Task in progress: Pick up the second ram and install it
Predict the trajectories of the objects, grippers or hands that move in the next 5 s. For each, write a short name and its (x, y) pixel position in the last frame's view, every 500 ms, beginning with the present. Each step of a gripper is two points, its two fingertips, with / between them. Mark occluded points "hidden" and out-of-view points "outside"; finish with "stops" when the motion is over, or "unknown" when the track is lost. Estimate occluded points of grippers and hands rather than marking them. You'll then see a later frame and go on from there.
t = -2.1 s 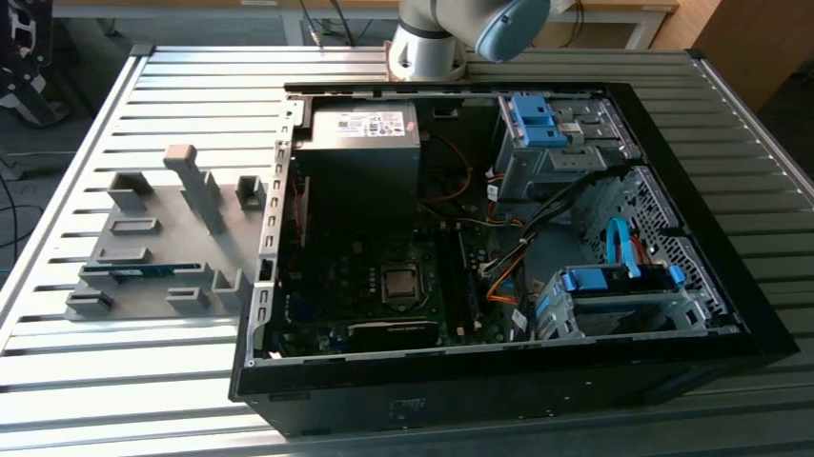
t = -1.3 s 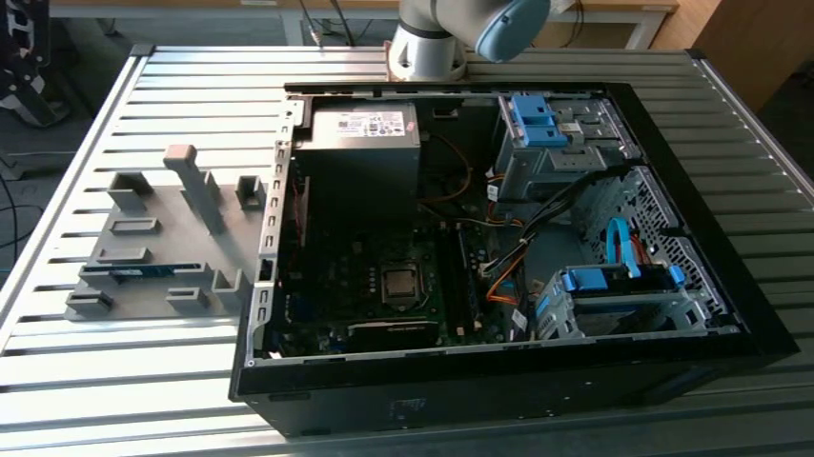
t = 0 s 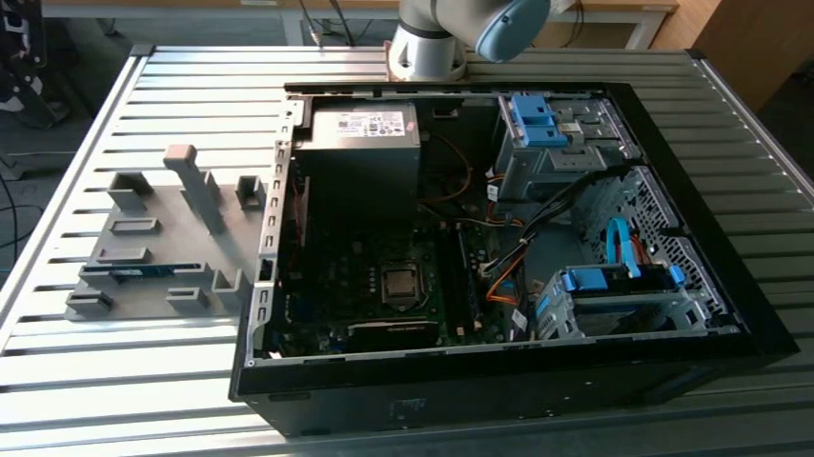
gripper: (45, 124)/(44, 124) (44, 126)/(43, 127) (42, 130)/(42, 130) (42, 131)/(42, 132) (42, 133)/(41, 133) (41, 135)/(40, 135) (42, 137)/(42, 138) (46, 135)/(40, 145) (49, 138)/(42, 149) (52, 143)/(46, 153) (58, 145)/(49, 161)

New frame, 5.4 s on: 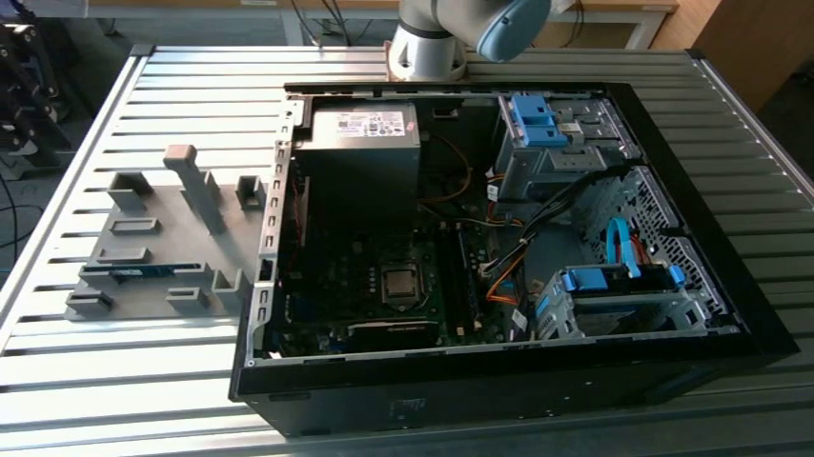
gripper: (61, 148)/(52, 165) (64, 153)/(55, 169) (68, 157)/(58, 174) (71, 161)/(62, 178) (74, 167)/(64, 183) (77, 170)/(67, 186) (77, 170)/(67, 186) (76, 173)/(66, 189) (77, 175)/(68, 192) (78, 178)/(68, 194) (80, 182)/(70, 198)

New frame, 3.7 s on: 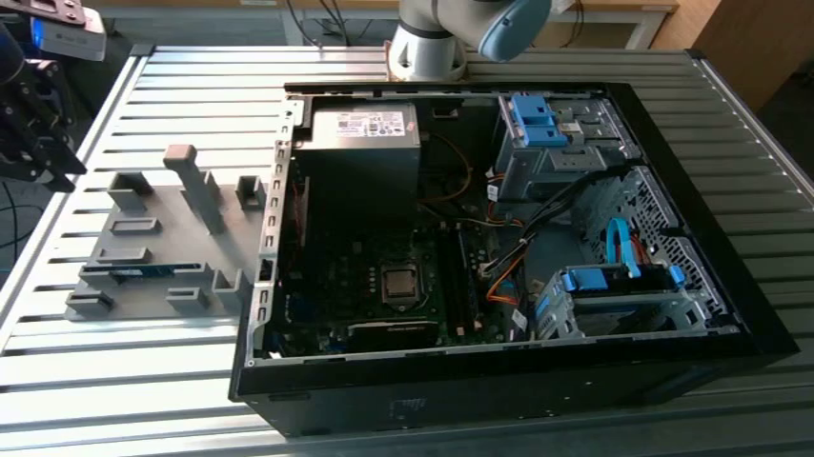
gripper: (77, 174)/(67, 190) (78, 176)/(68, 193) (78, 179)/(68, 196) (81, 184)/(71, 201) (83, 190)/(73, 207) (86, 195)/(77, 212) (89, 198)/(79, 215) (91, 203)/(82, 219) (94, 206)/(85, 223) (96, 210)/(87, 226) (97, 212)/(88, 229)

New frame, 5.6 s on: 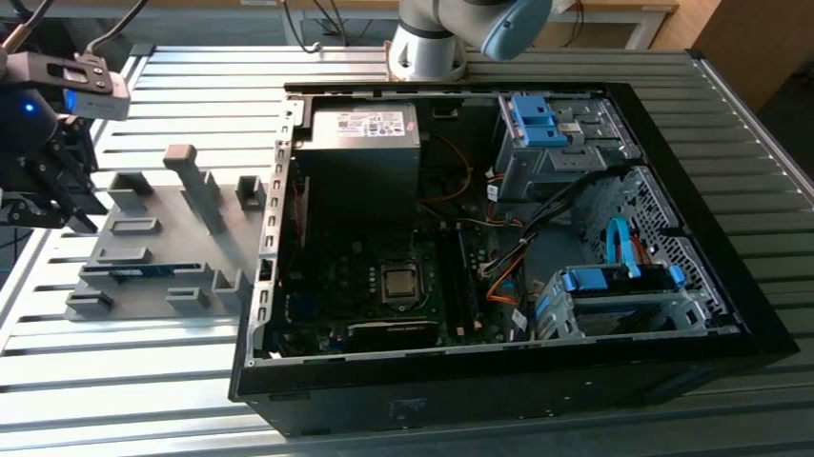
gripper: (98, 214)/(89, 230) (100, 215)/(90, 233) (103, 218)/(92, 239) (106, 221)/(94, 242) (108, 223)/(97, 245) (109, 226)/(98, 248) (111, 229)/(101, 251) (114, 232)/(103, 254) (116, 236)/(105, 258) (118, 239)/(108, 260) (121, 244)/(111, 266)

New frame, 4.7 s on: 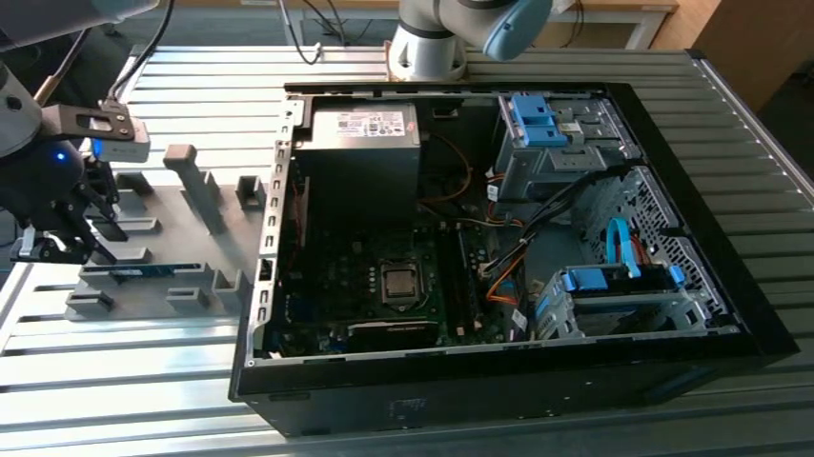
gripper: (119, 240)/(108, 261) (122, 245)/(112, 266) (124, 247)/(114, 268) (125, 250)/(116, 271) (127, 252)/(118, 273) (129, 253)/(119, 274) (130, 255)/(121, 276) stops

